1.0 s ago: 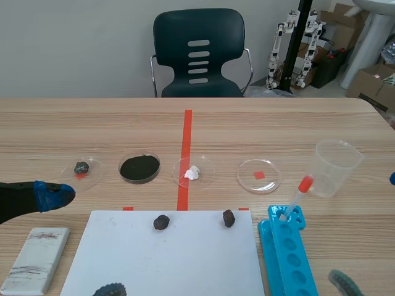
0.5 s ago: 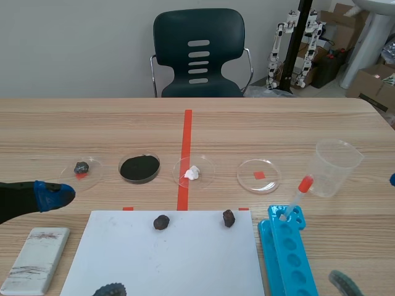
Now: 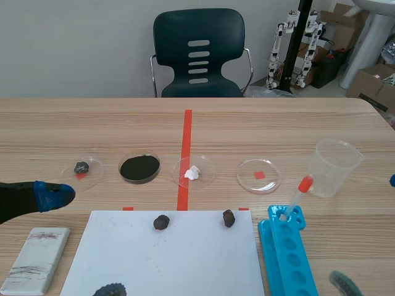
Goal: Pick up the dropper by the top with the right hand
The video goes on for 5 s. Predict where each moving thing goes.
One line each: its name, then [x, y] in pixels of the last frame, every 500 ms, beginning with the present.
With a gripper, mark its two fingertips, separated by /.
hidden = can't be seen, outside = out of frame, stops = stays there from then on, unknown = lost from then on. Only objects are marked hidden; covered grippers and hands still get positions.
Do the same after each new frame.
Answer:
clear plastic dropper with red bulb: [294, 200] [294, 200] [294, 200] [294, 200] [294, 200] [295, 199] [297, 197] [297, 196] [293, 194] [313, 180] [335, 167]
robot's right gripper: [344, 275]/outside [343, 257]/outside [306, 214]/[357, 168] [288, 205]/[335, 164] [292, 197]/[327, 166] [297, 192]/[322, 170] [306, 185]/[313, 178] [309, 182]/[310, 181] [300, 174]/[301, 173] [324, 164]/[326, 162] [354, 146]/[356, 145]

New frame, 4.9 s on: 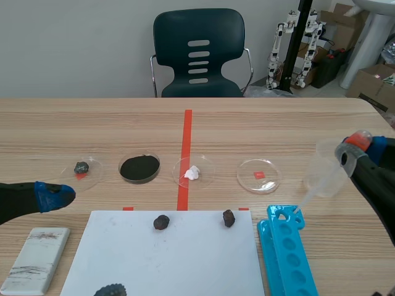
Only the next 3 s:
clear plastic dropper with red bulb: [334, 167] [337, 167] [341, 167] stops

